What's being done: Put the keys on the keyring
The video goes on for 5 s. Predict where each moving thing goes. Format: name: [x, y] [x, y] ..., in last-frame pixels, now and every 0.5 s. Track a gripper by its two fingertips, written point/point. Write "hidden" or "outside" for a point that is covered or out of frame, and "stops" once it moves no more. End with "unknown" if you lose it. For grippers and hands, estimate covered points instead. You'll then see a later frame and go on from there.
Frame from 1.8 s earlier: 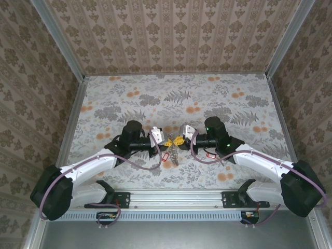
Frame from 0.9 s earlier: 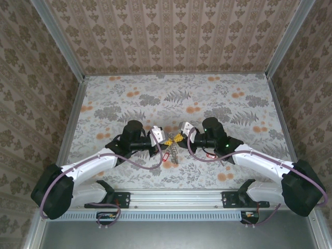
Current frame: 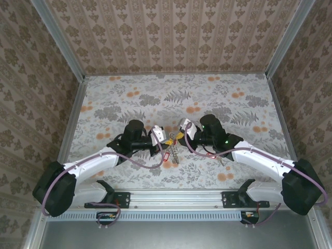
key with red tag: [175, 141] [178, 141] [187, 141] [191, 141] [192, 143] stops
robot's right gripper: [177, 137]/[177, 137] [179, 137]/[179, 137] [184, 135]/[185, 135] [196, 137]/[196, 137] [195, 139]/[197, 139] [191, 132]/[196, 132] [183, 137]/[184, 132] [179, 142]/[179, 137] [179, 143]/[178, 139] [179, 141]/[179, 141] [179, 142]/[179, 142]

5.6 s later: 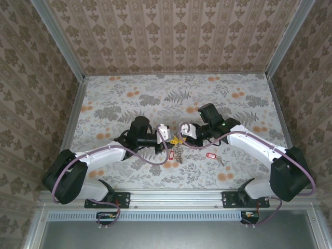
robot's right gripper: [179, 142]/[179, 142] [185, 136]/[186, 131] [198, 132]/[203, 133] [193, 139]/[198, 140] [194, 140]/[196, 141] [193, 139]/[195, 140] [191, 139]/[193, 139] [189, 139]/[192, 139] [189, 139]/[191, 139] [190, 139]/[191, 140] [193, 136]/[193, 136]

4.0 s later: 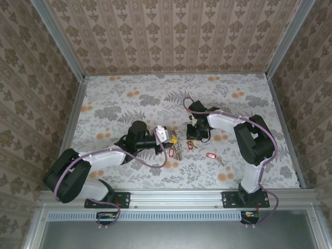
key with red tag: [191, 145] [191, 144] [190, 142] [189, 140] [183, 140] [181, 140] [181, 140] [183, 140] stops
robot's right gripper: [189, 139]/[191, 139] [190, 139]/[191, 140] [193, 136]/[193, 136] [187, 137]/[187, 137] [180, 138]/[180, 138] [178, 135]/[179, 135] [181, 133]/[181, 133] [182, 135]/[182, 134] [185, 134]/[187, 131] [185, 138]/[186, 133] [182, 141]/[183, 136]

